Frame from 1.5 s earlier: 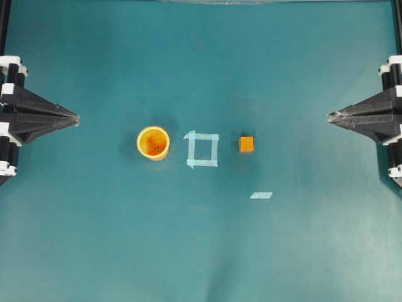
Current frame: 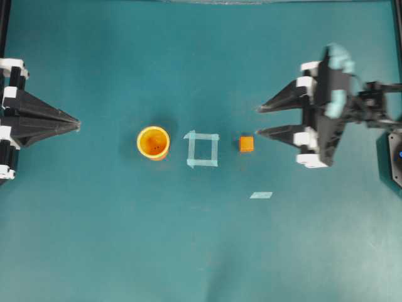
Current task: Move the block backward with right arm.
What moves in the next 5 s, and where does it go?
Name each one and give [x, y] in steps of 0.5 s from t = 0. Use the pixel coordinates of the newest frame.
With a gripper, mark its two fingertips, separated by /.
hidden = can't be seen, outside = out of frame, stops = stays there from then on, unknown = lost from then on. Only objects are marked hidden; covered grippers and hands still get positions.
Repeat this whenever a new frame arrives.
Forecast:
orange block: [246, 144] [246, 144] [246, 144] [245, 125] [244, 105] [246, 59] hidden hidden hidden hidden hidden
robot's right gripper: [259, 141]/[261, 100] [245, 153]/[246, 116] [244, 162]/[245, 127] [242, 158]/[243, 131] [237, 143]/[239, 112] [235, 70]/[244, 41] outside outside stops

